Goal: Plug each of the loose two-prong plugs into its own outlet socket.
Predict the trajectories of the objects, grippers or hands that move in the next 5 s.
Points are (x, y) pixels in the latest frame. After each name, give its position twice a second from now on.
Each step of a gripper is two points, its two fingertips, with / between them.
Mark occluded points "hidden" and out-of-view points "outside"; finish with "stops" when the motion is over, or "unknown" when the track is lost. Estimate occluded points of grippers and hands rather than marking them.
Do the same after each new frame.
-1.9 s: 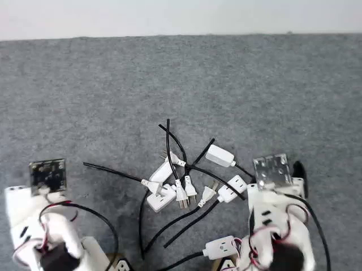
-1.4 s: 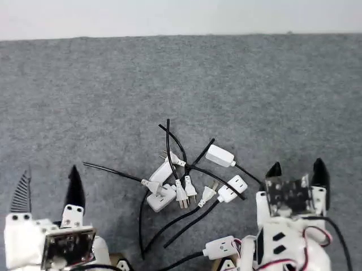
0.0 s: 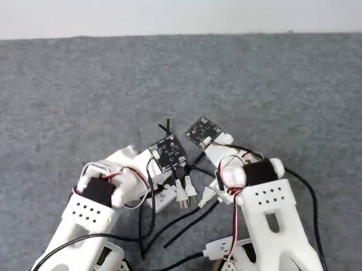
white two-prong plug with long cord: (208, 194) (208, 194) (206, 195) (206, 195) hidden hidden hidden hidden hidden hidden (231, 174)
white two-prong plug with curved cord: (190, 188) (190, 188) (190, 188) (190, 188) (190, 188) (190, 188) (189, 188) (189, 187) (201, 175) (212, 163) (216, 162)
left gripper: (136, 168)/(163, 189) (138, 172)/(159, 189) (138, 172)/(159, 189) (138, 172)/(159, 188) (136, 167)/(159, 182) (133, 158)/(159, 172) (131, 154)/(159, 168) stops
right gripper: (211, 188)/(234, 168) (209, 193)/(228, 176) (209, 197)/(226, 184) (208, 196)/(225, 184) (203, 197)/(222, 186) (197, 200)/(217, 190) (195, 201)/(213, 193) (197, 200)/(209, 195) (208, 190)/(220, 185) (219, 179)/(230, 174) (224, 175)/(234, 171)

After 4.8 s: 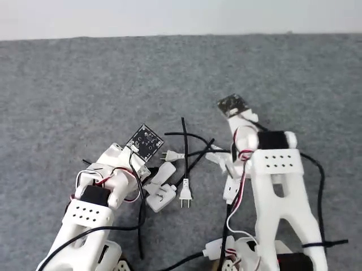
white outlet socket: (232, 188) (232, 188) (232, 188) (232, 188) (234, 186) (232, 186) hidden hidden (240, 182) hidden hidden
white two-prong plug with curved cord: (218, 156) (212, 170) (206, 185) (205, 186) (207, 187) (203, 188) stops
white two-prong plug: (173, 156) (169, 156) (166, 156) (166, 156) (166, 156) (166, 156) (166, 156) (166, 156) (166, 156) hidden (165, 156)
left gripper: (131, 154)/(159, 168) (131, 155)/(159, 169) (131, 155)/(159, 169) (135, 158)/(162, 173) (135, 158)/(162, 173) (135, 158)/(162, 173) (135, 158)/(162, 173) (135, 158)/(162, 173) (144, 160)/(169, 181) (167, 157)/(192, 187) (166, 155)/(195, 189)
right gripper: (226, 172)/(236, 168) (220, 180)/(230, 175) (214, 187)/(225, 182) (213, 186)/(223, 181) (217, 184)/(227, 179) (212, 187)/(222, 182) (211, 193)/(221, 188) (214, 192)/(224, 187) (225, 173)/(234, 168) (207, 173)/(216, 165) (189, 176)/(197, 168)

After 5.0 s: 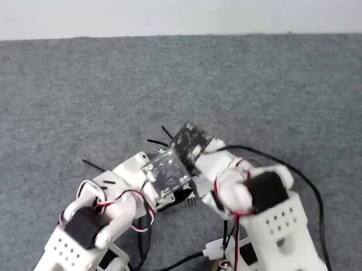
left gripper: (166, 155)/(195, 189) (161, 157)/(188, 192) (157, 159)/(183, 195) (160, 157)/(184, 193) (161, 158)/(186, 194) (157, 156)/(183, 188) (154, 154)/(180, 183) (146, 148)/(175, 173) (129, 138)/(162, 156) (111, 128)/(147, 140) (110, 128)/(147, 138)
right gripper: (189, 176)/(197, 168) (176, 183)/(181, 173) (166, 190)/(171, 180) (166, 189)/(171, 178) (168, 188)/(173, 178) (170, 186)/(176, 175) (173, 183)/(179, 173) (189, 177)/(196, 168) (217, 173)/(225, 165) (208, 191)/(216, 182) (208, 197)/(216, 188)

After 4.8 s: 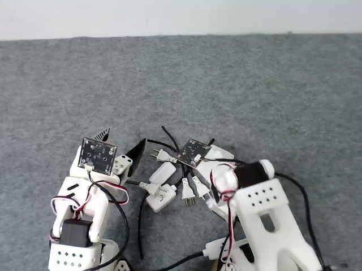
left gripper: (110, 128)/(147, 138) (110, 128)/(147, 138) (86, 127)/(125, 126) (72, 126)/(112, 121) (66, 124)/(104, 118) (62, 124)/(100, 117) (62, 124)/(100, 117) (62, 124)/(100, 117) (62, 124)/(100, 117) (71, 125)/(109, 119) (104, 130)/(141, 137)
right gripper: (207, 195)/(215, 187) (210, 199)/(218, 191) (190, 196)/(198, 187) (176, 191)/(183, 183) (166, 187)/(173, 178) (162, 185)/(169, 177) (164, 189)/(171, 180) (164, 191)/(171, 183) (164, 194)/(170, 186) (167, 186)/(174, 177) (165, 174)/(172, 165)

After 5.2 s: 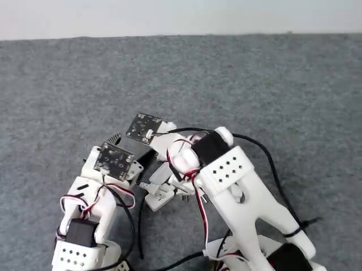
left gripper: (122, 133)/(158, 148) (127, 137)/(161, 155) (132, 142)/(164, 161) (135, 145)/(165, 165) (138, 148)/(166, 167) (140, 150)/(167, 169) (141, 151)/(169, 170) stops
right gripper: (162, 170)/(169, 161) (158, 169)/(165, 160) (155, 167)/(161, 159) (154, 166)/(161, 157) (154, 164)/(161, 156) (155, 164)/(161, 155) (155, 164)/(162, 155) (156, 164)/(162, 155) (152, 166)/(158, 158) (151, 167)/(157, 159) (147, 173)/(153, 164)

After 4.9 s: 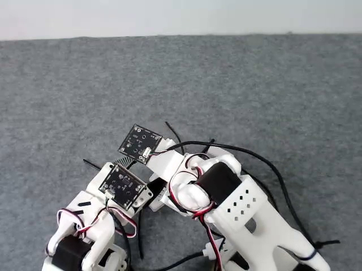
left gripper: (143, 152)/(171, 172) (143, 152)/(171, 172) (143, 151)/(172, 172) (142, 151)/(172, 170) (142, 150)/(172, 170) (107, 141)/(138, 145) (75, 134)/(106, 126) (59, 132)/(90, 122) (53, 132)/(84, 121) stops
right gripper: (147, 173)/(153, 164) (147, 173)/(153, 164) (147, 172)/(154, 163) (147, 166)/(154, 157) (148, 164)/(154, 155) (150, 166)/(156, 157) (148, 174)/(155, 165) (142, 185)/(149, 176) (139, 184)/(146, 176) (141, 182)/(148, 173) (141, 185)/(148, 176)

